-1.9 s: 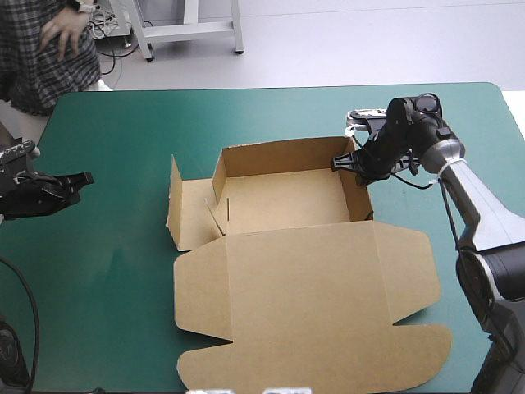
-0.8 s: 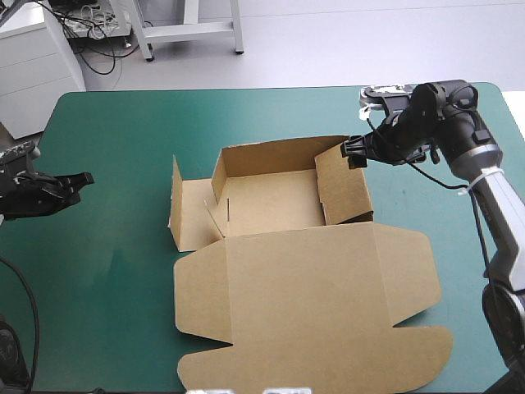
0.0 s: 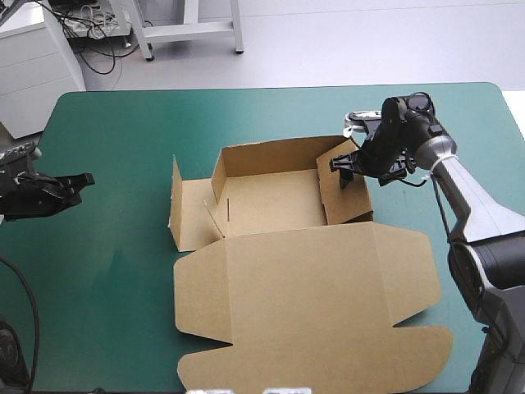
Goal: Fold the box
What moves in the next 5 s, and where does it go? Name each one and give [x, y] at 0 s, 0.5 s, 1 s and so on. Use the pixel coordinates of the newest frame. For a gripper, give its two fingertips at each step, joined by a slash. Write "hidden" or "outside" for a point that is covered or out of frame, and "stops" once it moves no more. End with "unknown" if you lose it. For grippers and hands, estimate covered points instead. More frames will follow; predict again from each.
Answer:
brown cardboard box: [302, 271] [302, 271] [311, 264] [302, 240] [292, 223] [283, 219] [290, 218] [300, 217] [309, 217] [314, 216] [311, 213]
left gripper: [81, 200]/[78, 202] [80, 199]/[76, 201] [79, 198]/[76, 200] [83, 202]/[79, 204] [97, 199]/[94, 203] [121, 184]/[119, 189] [171, 162]/[170, 168] [198, 152]/[198, 157] [211, 145]/[211, 151] [227, 145]/[227, 151] [235, 158]/[233, 162]
right gripper: [342, 188]/[383, 185] [348, 195]/[374, 192] [360, 182]/[367, 180] [374, 155]/[381, 156] [377, 142]/[385, 143] [373, 139]/[381, 139] [368, 137]/[376, 138] [369, 137]/[377, 138] stops

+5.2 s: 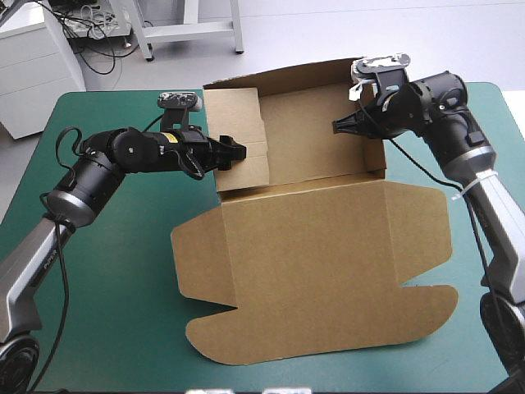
brown cardboard box: [309, 212] [301, 205] [299, 202] [289, 210] [286, 243] [285, 264] stops
left gripper: [231, 164]/[226, 167] [225, 158]/[218, 160] [213, 150]/[203, 154] [205, 154]/[197, 154] [213, 169]/[206, 169] [221, 185]/[215, 184] [226, 188]/[221, 187] [209, 163]/[194, 162] [187, 133]/[162, 133] [158, 130]/[127, 130] [107, 223]/[92, 224]
right gripper: [371, 136]/[379, 137] [367, 134]/[375, 135] [369, 135]/[377, 135] [366, 146]/[374, 147] [358, 164]/[365, 164] [353, 186]/[360, 185] [351, 192]/[359, 191] [354, 174]/[373, 173] [358, 153]/[391, 152] [361, 137]/[404, 136] [350, 148]/[398, 149]

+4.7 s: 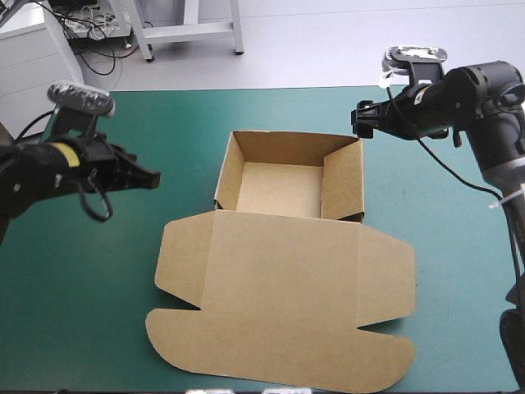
brown cardboard box: [285, 267] [285, 267] [285, 267] [285, 267] [286, 266] [336, 241] [393, 213] [443, 190] [443, 196] [443, 203] [443, 205]
left gripper: [138, 163]/[107, 163] [89, 262]/[82, 263] [88, 306]/[81, 305] [90, 308]/[83, 307] [90, 306]/[84, 305] [90, 307]/[84, 306] [90, 308]/[84, 307] [90, 309]/[84, 308] [91, 309]/[84, 307] [92, 309]/[85, 307] [95, 306]/[89, 304]
right gripper: [360, 137]/[404, 136] [343, 155]/[394, 157] [335, 165]/[383, 169] [337, 191]/[383, 197] [352, 197]/[366, 197] [408, 179]/[415, 179] [471, 158]/[473, 159] [523, 140]/[523, 142] outside outside [459, 163]/[488, 164]

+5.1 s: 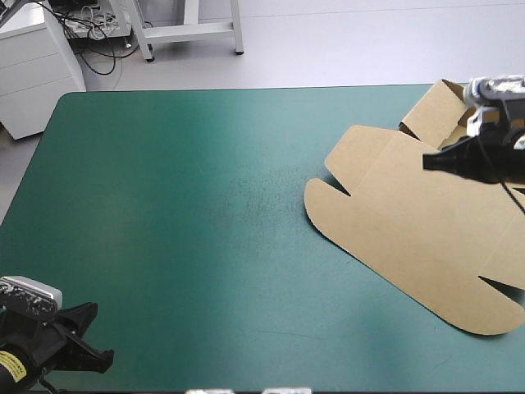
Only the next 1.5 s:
left gripper: [97, 305]/[90, 303] [94, 305]/[87, 303] [98, 330]/[92, 326] [116, 335]/[111, 332]
right gripper: [459, 163]/[488, 164] [436, 228]/[443, 225] [441, 279]/[449, 275] [441, 303]/[449, 299]

